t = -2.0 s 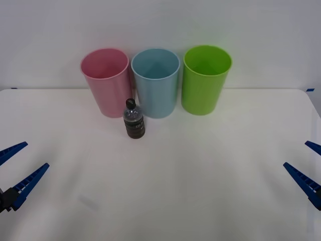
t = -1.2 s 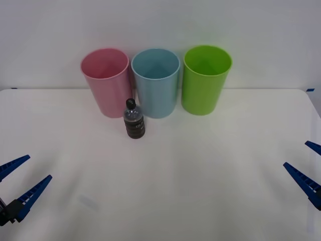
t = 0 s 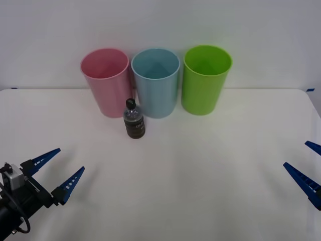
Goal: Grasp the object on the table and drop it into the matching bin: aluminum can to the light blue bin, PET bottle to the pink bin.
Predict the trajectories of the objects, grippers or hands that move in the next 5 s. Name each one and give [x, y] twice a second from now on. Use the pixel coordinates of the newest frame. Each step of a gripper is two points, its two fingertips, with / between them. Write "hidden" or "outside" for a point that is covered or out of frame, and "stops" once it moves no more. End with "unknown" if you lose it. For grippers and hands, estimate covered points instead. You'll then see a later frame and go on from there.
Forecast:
PET bottle with black cap and label: [133, 120] [133, 120] [133, 120] [133, 120] [133, 120] [133, 120] [133, 120] [133, 120] [132, 121] [120, 127] [98, 122]
robot's left gripper: [81, 166]/[58, 150] [103, 155]/[80, 139] [120, 142]/[96, 129] [130, 134]/[107, 122] [136, 127]/[113, 115] [144, 123]/[122, 112] [147, 121]/[125, 109] [143, 118]/[130, 112] [139, 116]/[134, 114] [125, 122]/[120, 119] [102, 127]/[97, 124]

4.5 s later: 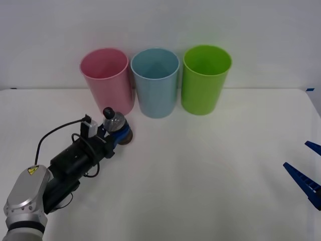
PET bottle with black cap and label: [119, 127] [97, 122] [76, 113] [67, 81] [63, 52] [73, 31] [88, 24] [96, 27] [109, 69] hidden hidden
robot's left gripper: [124, 123]/[119, 120] [101, 126]/[95, 124] [83, 107]/[78, 105] [72, 72]/[68, 70] [73, 44]/[68, 43] [81, 25]/[75, 24] [96, 19]/[90, 17] [103, 20]/[94, 17] [113, 24]/[86, 14] [114, 29]/[89, 20] [105, 42]/[82, 33]

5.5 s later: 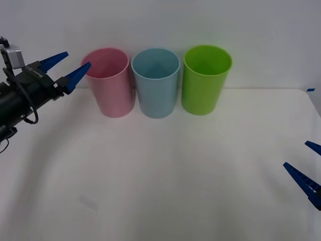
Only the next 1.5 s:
robot's left gripper: [89, 60]/[68, 50] [71, 97]/[52, 82] [63, 137]/[45, 115] [52, 162]/[34, 139]

